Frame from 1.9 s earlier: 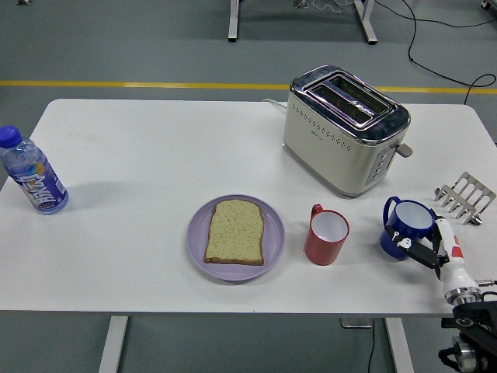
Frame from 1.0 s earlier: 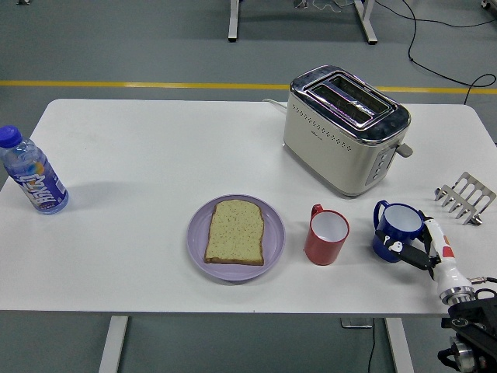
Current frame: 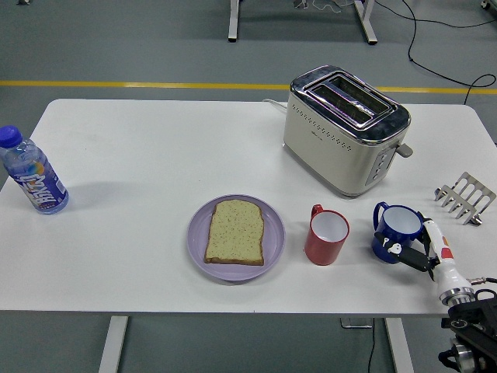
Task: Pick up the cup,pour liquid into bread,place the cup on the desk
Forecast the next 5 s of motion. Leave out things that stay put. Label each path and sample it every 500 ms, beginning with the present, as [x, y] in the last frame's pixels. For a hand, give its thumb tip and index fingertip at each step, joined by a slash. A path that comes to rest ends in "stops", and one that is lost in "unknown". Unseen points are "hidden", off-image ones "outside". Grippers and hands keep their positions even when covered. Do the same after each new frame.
black and white robot hand: [377, 235]/[395, 210] [378, 237]/[397, 211] [377, 239]/[397, 212] [377, 239]/[396, 212] [376, 239]/[395, 211] [375, 237]/[394, 207] [375, 238]/[397, 203] [376, 244]/[402, 200] [378, 249]/[403, 199] [379, 247]/[404, 197] [381, 245]/[408, 195]

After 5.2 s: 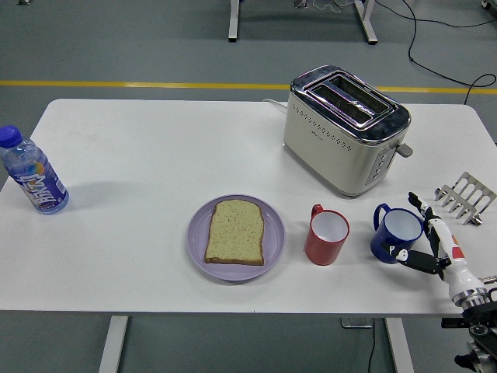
black and white robot hand: [383, 245]/[410, 194] [387, 241]/[416, 187] [386, 221]/[419, 166] [402, 186]/[431, 141] [421, 157]/[433, 129] [448, 139]/[429, 125] [475, 127]/[440, 123] [495, 146]/[479, 129] [495, 154]/[481, 142] [495, 157]/[479, 153] [488, 163]/[474, 158]

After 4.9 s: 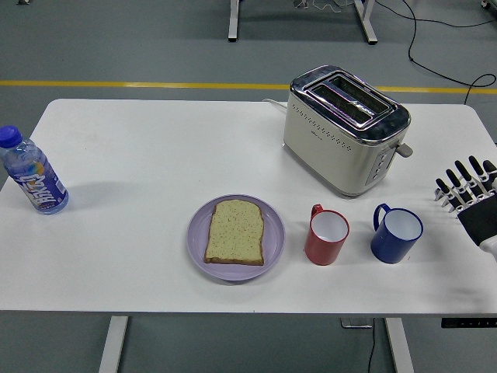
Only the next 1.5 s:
black and white robot hand: [487, 162]/[471, 158] [493, 164]/[483, 159] [495, 165]/[490, 161] [495, 166]/[489, 162]

